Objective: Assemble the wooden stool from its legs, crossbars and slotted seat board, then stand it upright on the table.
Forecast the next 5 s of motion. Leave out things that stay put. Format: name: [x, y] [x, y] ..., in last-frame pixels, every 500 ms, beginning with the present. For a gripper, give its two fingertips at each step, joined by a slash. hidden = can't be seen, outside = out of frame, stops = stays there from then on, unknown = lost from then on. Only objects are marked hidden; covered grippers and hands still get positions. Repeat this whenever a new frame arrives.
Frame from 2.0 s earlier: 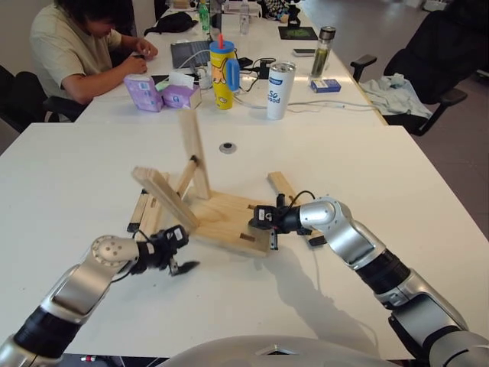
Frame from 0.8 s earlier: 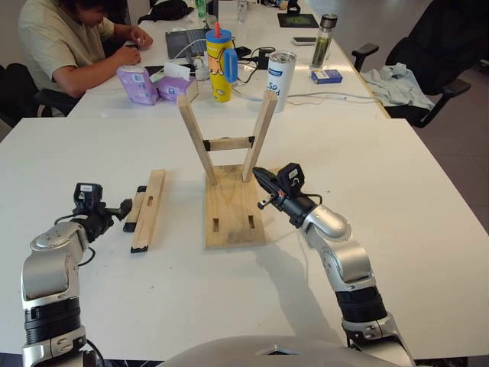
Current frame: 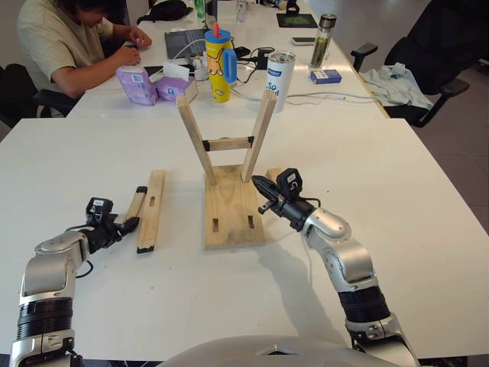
short wooden crossbar with black ends: [134, 209] [134, 206] [171, 168] [232, 171] [238, 174] [265, 176] [293, 179] [307, 179] [311, 177] [311, 176] [305, 177]
left gripper: [117, 215]/[139, 218] [125, 212]/[138, 213] [162, 171]/[173, 180] [219, 174]/[228, 186] [224, 177]/[233, 188] [217, 170]/[230, 183] [209, 164]/[226, 177] [208, 162]/[226, 176] stops
right gripper: [258, 176]/[251, 177] [265, 169]/[259, 171] [254, 164]/[248, 164] [255, 142]/[248, 146] [258, 144]/[252, 146] [284, 149]/[278, 151] [310, 153]/[303, 156] [324, 154]/[316, 157] [329, 152]/[322, 155] [326, 151]/[319, 154] [314, 154]/[306, 156]

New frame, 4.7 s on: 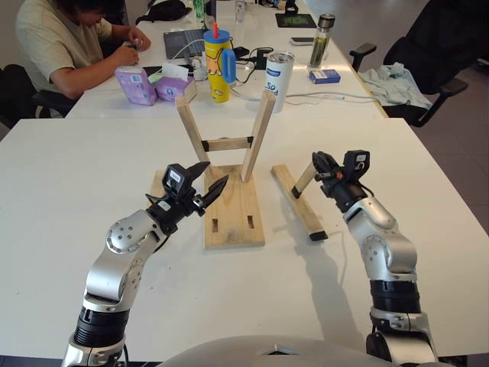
short wooden crossbar with black ends: [307, 177] [303, 178] [303, 178] [303, 178] [304, 179] [304, 179] [304, 179] [302, 179] [300, 179] [302, 176] [325, 137]
slotted wooden leg: [299, 202] [300, 202] [300, 203] [300, 203] [300, 203] [300, 203] [300, 203] [300, 203] [300, 203] [300, 200] [303, 159]
left gripper: [210, 161]/[228, 175] [210, 160]/[228, 173] [209, 159]/[227, 172] [208, 157]/[226, 171] [209, 155]/[227, 168] [210, 154]/[228, 166] [210, 153]/[228, 165] [207, 153]/[226, 166] [204, 155]/[222, 167] [207, 154]/[225, 166] [210, 155]/[228, 167]
right gripper: [320, 151]/[313, 154] [310, 156]/[302, 158] [312, 152]/[301, 155] [315, 145]/[301, 148] [312, 132]/[298, 135] [312, 122]/[297, 125] [307, 123]/[293, 126] [305, 158]/[290, 166] [306, 206]/[289, 219] [312, 203]/[294, 211] [318, 174]/[300, 177]

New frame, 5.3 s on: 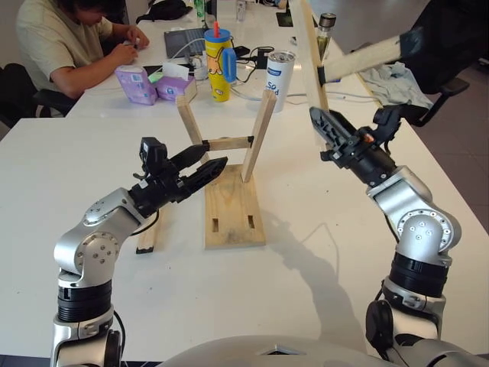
short wooden crossbar with black ends: [371, 56] [315, 112] [309, 140] [259, 139] [218, 137] [224, 165] [229, 176] [235, 189] [234, 196] [228, 196] [227, 195]
slotted wooden leg: [314, 75] [261, 147] [261, 177] [218, 170] [180, 162] [186, 181] [189, 186] [192, 191] [190, 193] [185, 193] [184, 191]
left gripper: [208, 146]/[228, 158] [230, 125]/[241, 137] [226, 143]/[248, 151] [192, 143]/[207, 151] [164, 137]/[174, 148] [180, 158]/[188, 173] [186, 165]/[191, 183] [190, 186]/[198, 205] [159, 204]/[177, 216] [131, 214]/[158, 218] [141, 216]/[161, 219]
right gripper: [329, 109]/[310, 108] [291, 171]/[280, 181] [292, 194]/[285, 208] [277, 201]/[271, 217] [260, 214]/[254, 239] [257, 215]/[251, 241] [256, 215]/[251, 241] [253, 216]/[247, 243] [248, 218]/[240, 243] [243, 217]/[233, 241] [241, 215]/[230, 239]

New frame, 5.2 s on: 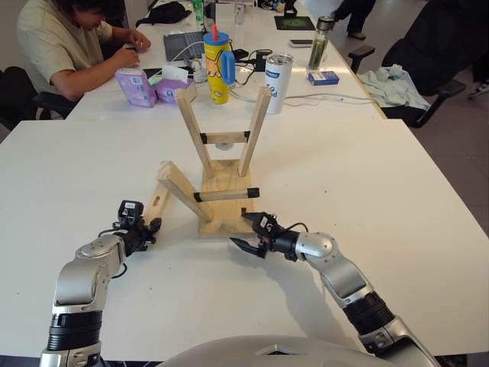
slotted wooden leg: [154, 208] [138, 54] [275, 81] [330, 137] [318, 174] [317, 185] [315, 183] [315, 171] [301, 171] [286, 176] [275, 178]
left gripper: [143, 216]/[160, 219] [121, 89]/[148, 95] [232, 120]/[261, 133] [278, 173]/[303, 190] [275, 196]/[294, 214] [274, 203]/[292, 222] [269, 196]/[286, 216] [250, 211]/[265, 234] [241, 229]/[253, 254] [241, 230]/[251, 256] [240, 230]/[249, 257]
right gripper: [241, 215]/[229, 238] [283, 209]/[267, 225] [309, 182]/[302, 193] [326, 163]/[340, 170] [332, 157]/[359, 160] [324, 158]/[343, 162] [320, 156]/[330, 160] [321, 148]/[324, 153] [307, 149]/[308, 158] [288, 155]/[288, 168] [274, 158]/[274, 177]

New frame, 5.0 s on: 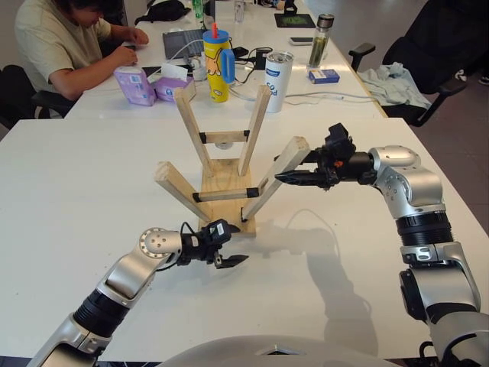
wooden seat board with two braced legs: [225, 177] [224, 177] [222, 177] [217, 175] [214, 172] [211, 171] [210, 168] [215, 164] stops
short wooden crossbar with black ends: [227, 195] [226, 195] [224, 196] [216, 191] [209, 186] [205, 183] [204, 181] [213, 176] [221, 173] stops
slotted wooden leg: [182, 191] [181, 191] [180, 192] [173, 187] [167, 180] [163, 176] [163, 174] [173, 170] [182, 169] stops
slotted wooden leg: [276, 178] [270, 181] [265, 186] [255, 183] [248, 179] [243, 177] [241, 175] [250, 167] [258, 163] stops
left gripper: [240, 230]/[249, 257] [241, 230]/[251, 255] [244, 228]/[254, 253] [241, 221]/[252, 247] [225, 184]/[242, 214] [196, 104]/[216, 134] [174, 102]/[202, 127] [175, 135]/[208, 155] [208, 200]/[229, 217] [206, 204]/[226, 218] [138, 191]/[168, 195]
right gripper: [274, 158]/[274, 177] [267, 163]/[268, 184] [260, 171]/[261, 194] [250, 167]/[249, 188] [244, 166]/[241, 185] [239, 163]/[237, 181] [238, 160]/[234, 179] [252, 133]/[244, 151] outside [300, 75]/[278, 78] [316, 113]/[295, 113]

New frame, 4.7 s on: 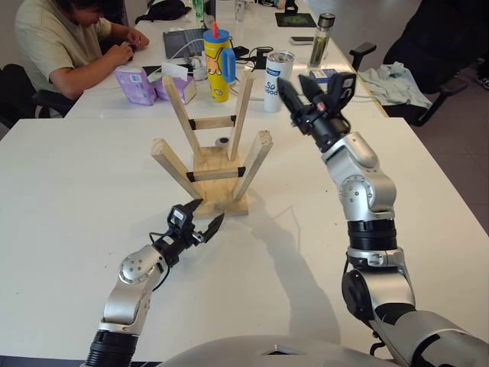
wooden seat board with two braced legs: [216, 161] [219, 162] [216, 163] [214, 165] [229, 180] [249, 192] [249, 192] [257, 179] [262, 171] stops
short wooden crossbar with black ends: [216, 174] [219, 174] [213, 175] [197, 177] [180, 177] [191, 171] [191, 171] [198, 153] [205, 162] stops
slotted wooden leg: [176, 171] [180, 171] [175, 170] [162, 168] [163, 157] [187, 147] [187, 147] [196, 139] [206, 180] stops
slotted wooden leg: [254, 164] [256, 164] [250, 166] [230, 174] [192, 190] [181, 191] [181, 191] [191, 162] [204, 143] [201, 148] [202, 147]
left gripper: [203, 200]/[225, 213] [82, 183]/[118, 179] [131, 199]/[155, 208] [170, 217]/[184, 237] [160, 221]/[176, 235] [141, 216]/[167, 221] [159, 215]/[185, 221] [163, 209]/[189, 214] [180, 175]/[200, 193] [184, 194]/[198, 218] [200, 193]/[213, 207]
right gripper: [300, 75]/[278, 78] [331, 147]/[309, 144] [293, 134]/[277, 144] [245, 133]/[236, 153] [217, 185]/[210, 207] [257, 232]/[244, 246] [302, 206]/[285, 213] [309, 197]/[294, 202] [327, 161]/[310, 163] [332, 175]/[313, 176] [329, 178]/[311, 179]

